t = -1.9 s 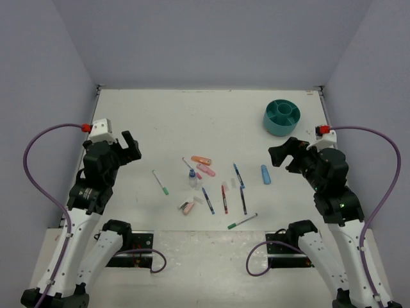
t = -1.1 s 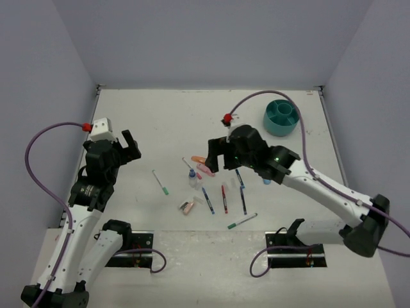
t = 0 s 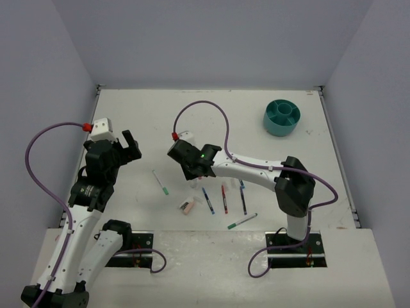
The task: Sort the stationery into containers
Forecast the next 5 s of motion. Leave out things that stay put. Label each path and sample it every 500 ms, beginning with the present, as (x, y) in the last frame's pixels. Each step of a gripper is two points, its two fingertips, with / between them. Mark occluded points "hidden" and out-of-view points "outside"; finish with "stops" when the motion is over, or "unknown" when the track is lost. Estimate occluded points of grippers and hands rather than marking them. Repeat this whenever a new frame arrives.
clear spray bottle with blue top: (193, 178) (189, 159) (256, 92) (279, 84) (286, 88) (286, 92) (286, 95) (286, 99) stops
robot's left gripper: (112, 148)/(136, 142) (112, 148)/(136, 142) (112, 148)/(136, 142) (114, 148)/(138, 143) (115, 148)/(139, 143) (115, 148)/(139, 143) (116, 148)/(140, 143) (116, 148)/(140, 143) (117, 149)/(141, 144) (120, 148)/(144, 144) (122, 148)/(145, 144)
robot's right gripper: (190, 174)/(194, 172) (189, 163)/(193, 161) (264, 80)/(269, 81) (283, 77)/(287, 78) (288, 86)/(292, 87) (288, 87)/(292, 88) (287, 92)/(291, 93) (282, 91)/(298, 95) (253, 100)/(268, 100) (238, 167)/(245, 166) (237, 173)/(242, 172)

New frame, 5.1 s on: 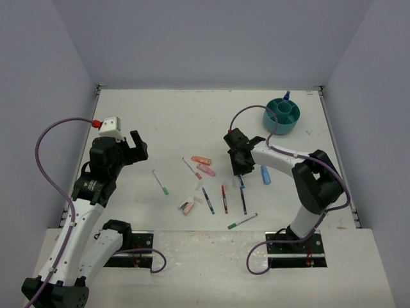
blue pen: (238, 175) (238, 176) (258, 149) (275, 145) (274, 145) (273, 144) (272, 145) (267, 146) (254, 150) (241, 154) (222, 167)
red pen: (224, 199) (224, 199) (221, 199) (220, 200) (220, 200) (220, 200) (220, 200) (219, 200) (217, 201) (216, 202) (213, 203)
clear pen cap: (225, 186) (225, 186) (225, 186) (225, 186) (225, 186) (225, 186) (225, 186) (225, 186) hidden hidden (212, 138)
robot's left gripper: (122, 148)/(145, 144) (122, 148)/(146, 144) (140, 149)/(162, 146) (210, 166)/(232, 169) (222, 175)/(225, 175) (221, 181)/(225, 180) (221, 183)/(225, 182) (222, 184)/(226, 183) (222, 182)/(222, 182) (215, 138)/(215, 138) (212, 135)/(212, 135)
robot's right gripper: (237, 175)/(242, 174) (236, 173)/(238, 173) (253, 150)/(254, 150) (276, 142)/(277, 142) (274, 141)/(275, 142) (274, 141)/(275, 141) (273, 141)/(274, 141) (272, 142)/(273, 142) (269, 142)/(270, 142) (236, 156)/(237, 155) (220, 164)/(221, 163)

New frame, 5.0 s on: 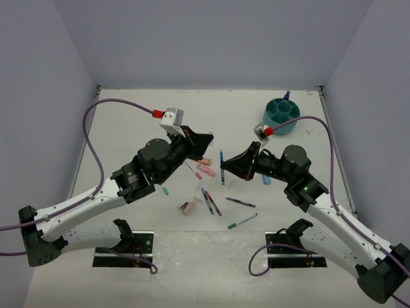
blue pen: (222, 167) (218, 167) (218, 166) (218, 162) (218, 160) (217, 155) (218, 150) (218, 150) (215, 152) (216, 152) (218, 149)
clear pen cap: (211, 139) (213, 137) (215, 138) (217, 139) (217, 138) (217, 135) (215, 131) (215, 130) (214, 135) (216, 134) (218, 131)
robot's left gripper: (211, 135)/(212, 135) (213, 132)/(213, 132) (215, 135)/(215, 135) (217, 135)/(218, 135) (218, 137)/(218, 137) (216, 133)/(217, 133) (217, 136)/(218, 137) (218, 137)/(220, 138) (217, 141)/(218, 142) (216, 139)/(220, 144) (206, 126)/(221, 140)
robot's right gripper: (221, 165)/(222, 164) (218, 165)/(218, 164) (217, 163)/(217, 162) (217, 161)/(217, 161) (218, 157)/(218, 156) (216, 153)/(217, 152) (217, 149)/(217, 148) (216, 149)/(217, 148) (212, 157)/(213, 152) (212, 157)/(213, 156) (214, 157)/(214, 156)

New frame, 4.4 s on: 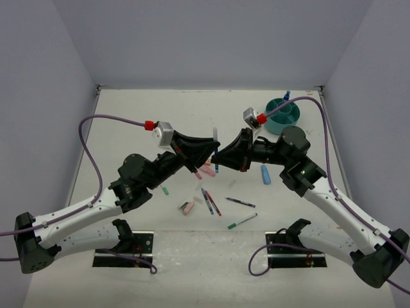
blue pen: (216, 152) (218, 150) (220, 147) (222, 146) (221, 144) (220, 133) (217, 129) (217, 144) (220, 156) (224, 160) (224, 158)
clear pen cap: (215, 134) (218, 131) (220, 129) (222, 127) (221, 125) (217, 112) (216, 109) (214, 127) (215, 142) (220, 147) (220, 144)
robot's left gripper: (217, 140)/(219, 142) (207, 128)/(223, 144) (213, 109)/(222, 113) (222, 116)/(226, 117) (227, 117)/(228, 118) (226, 110)/(227, 111) (221, 121)/(222, 121) (212, 129)/(226, 144) (216, 118)/(225, 139) (221, 138)/(223, 149) (229, 144)/(229, 147)
robot's right gripper: (212, 158)/(212, 157) (214, 156)/(214, 156) (217, 152)/(218, 151) (217, 150)/(218, 149) (218, 149)/(219, 148) (218, 139)/(219, 138) (213, 132)/(214, 131) (216, 138)/(217, 137) (215, 165)/(215, 164) (219, 166)/(219, 165) (219, 165)/(219, 164)

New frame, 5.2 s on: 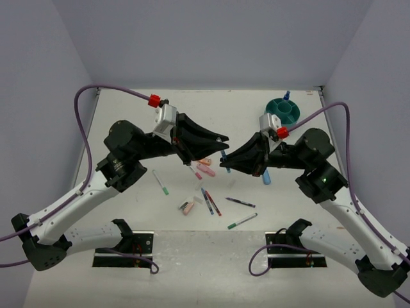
blue pen: (224, 157) (223, 146) (222, 136) (243, 118) (286, 96) hidden hidden hidden (279, 106) stops
clear pen cap: (220, 142) (222, 134) (224, 125) (248, 108) (293, 86) hidden hidden hidden (278, 103) stops
robot's left gripper: (229, 142)/(229, 145) (232, 124)/(232, 126) (230, 129)/(231, 131) (195, 95)/(218, 103) (168, 135)/(192, 141) (167, 150)/(188, 159) (167, 157)/(188, 166) (166, 157)/(189, 163) (164, 154)/(188, 155) (155, 157)/(180, 158) (185, 179)/(199, 183)
robot's right gripper: (221, 160)/(221, 159) (213, 147)/(213, 146) (212, 152)/(212, 152) (220, 133)/(221, 132) (286, 95)/(287, 96) (287, 99)/(288, 99) (285, 102)/(289, 103) (281, 95)/(304, 101) (251, 121)/(273, 125) (235, 171)/(250, 168) (243, 169)/(256, 167)

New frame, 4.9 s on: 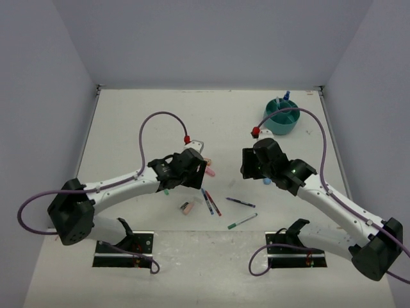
clear pen cap: hidden hidden hidden hidden hidden hidden (219, 165) (219, 169) (219, 173) stops
robot's left gripper: (183, 176)/(199, 181) (195, 180)/(203, 183) (197, 182)/(203, 184) (196, 182)/(201, 184) (197, 182)/(198, 183) (208, 172)/(209, 173) (221, 160)/(223, 161) (221, 165)/(222, 165) (219, 169)/(220, 169) stops
robot's right gripper: (242, 170)/(254, 168) (246, 171)/(257, 170) (247, 172)/(256, 171) (245, 173)/(253, 172) (245, 173)/(253, 172) (227, 180)/(238, 174) (221, 184)/(230, 171) (223, 181)/(233, 160) (217, 184)/(225, 161) (215, 184)/(220, 168) (215, 184)/(221, 166)

